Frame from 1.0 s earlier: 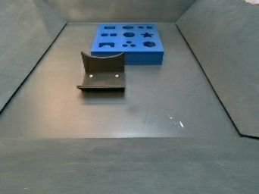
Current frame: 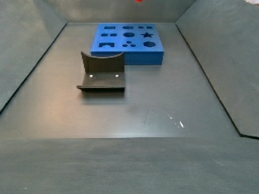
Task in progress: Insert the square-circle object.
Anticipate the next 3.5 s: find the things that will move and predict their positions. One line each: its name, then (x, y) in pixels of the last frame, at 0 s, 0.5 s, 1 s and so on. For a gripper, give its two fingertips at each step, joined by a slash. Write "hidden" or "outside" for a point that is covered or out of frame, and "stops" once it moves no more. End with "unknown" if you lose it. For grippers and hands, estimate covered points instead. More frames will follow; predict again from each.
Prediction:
red two-pronged square-circle peg: (139, 0) (142, 2) (143, 4) (145, 8) (146, 13) (148, 14) (148, 19) (149, 23)
robot gripper: outside outside outside (146, 3)/(146, 1) (147, 11)/(146, 8) (149, 11)/(148, 9) (149, 19)/(148, 16) (149, 23)/(149, 21)

